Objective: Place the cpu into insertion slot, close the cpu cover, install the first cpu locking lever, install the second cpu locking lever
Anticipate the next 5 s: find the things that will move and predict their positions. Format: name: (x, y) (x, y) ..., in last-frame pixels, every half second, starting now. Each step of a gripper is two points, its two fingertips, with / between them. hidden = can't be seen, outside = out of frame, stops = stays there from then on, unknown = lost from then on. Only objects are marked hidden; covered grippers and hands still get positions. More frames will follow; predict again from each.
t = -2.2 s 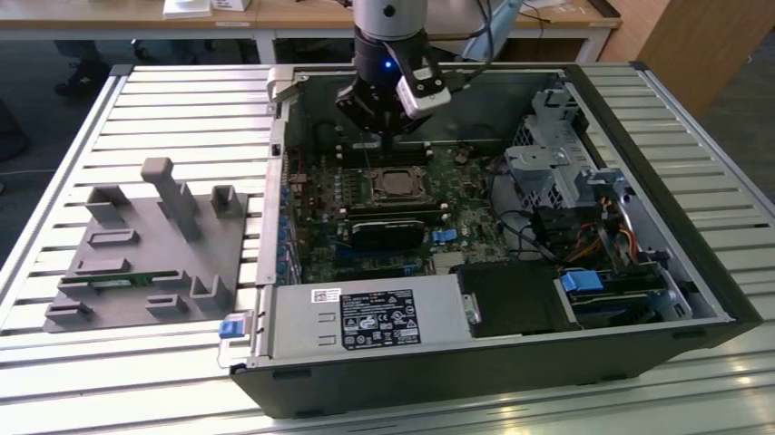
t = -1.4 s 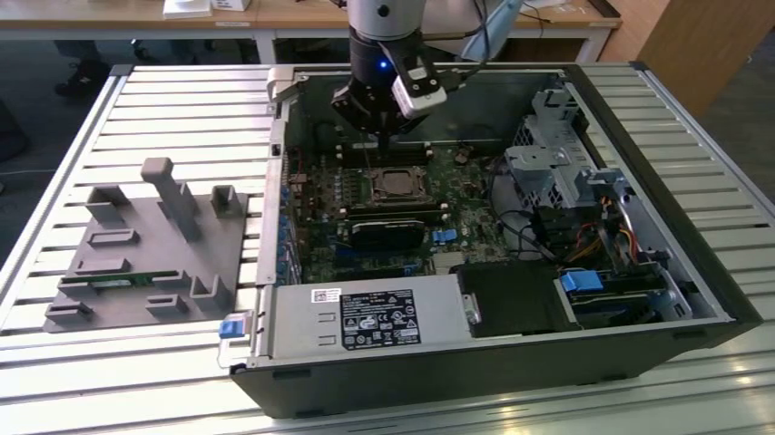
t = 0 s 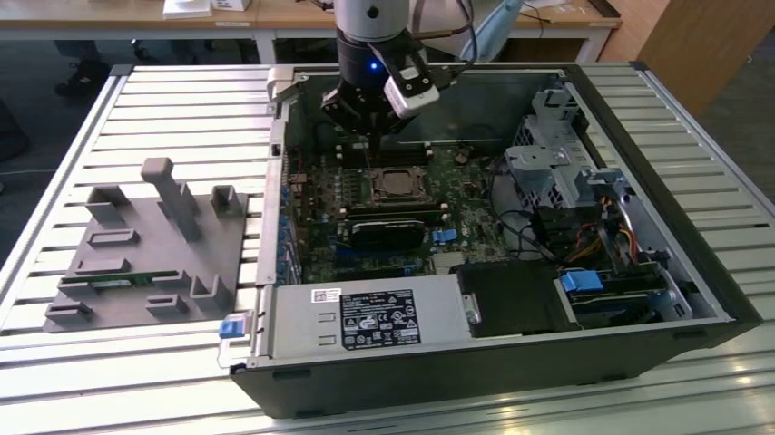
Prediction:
gripper: (376, 160)/(375, 160) (370, 162)/(369, 162) (364, 162)/(363, 162) (360, 160)/(359, 160) (358, 158)/(357, 158) (355, 153)/(354, 153) (356, 153)/(355, 153) (359, 153)/(357, 153) (360, 153)/(359, 153) stops

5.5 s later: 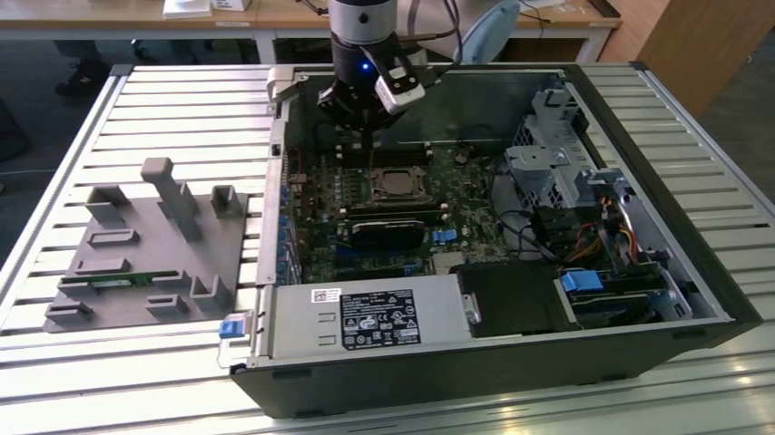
metal cpu locking lever: (372, 151) (386, 157) stops

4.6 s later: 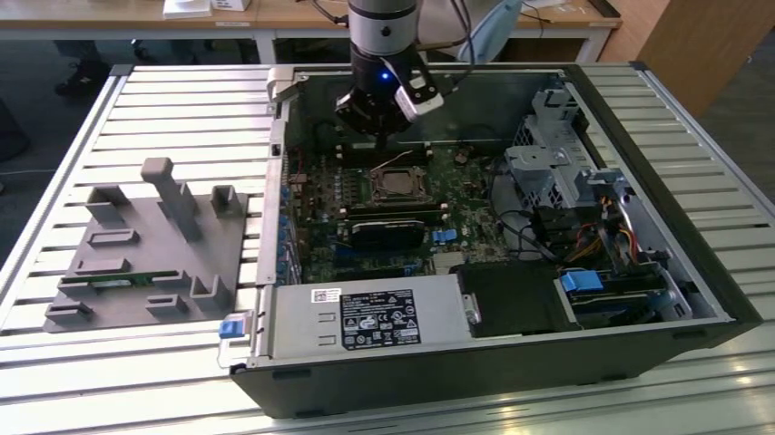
gripper: (381, 155)/(380, 155) (383, 156)/(382, 156) (384, 157)/(383, 157) (390, 157)/(389, 157) (392, 158)/(390, 158) (392, 159)/(391, 159) (393, 160)/(392, 160) (395, 161)/(394, 161) (397, 161)/(396, 161) stops

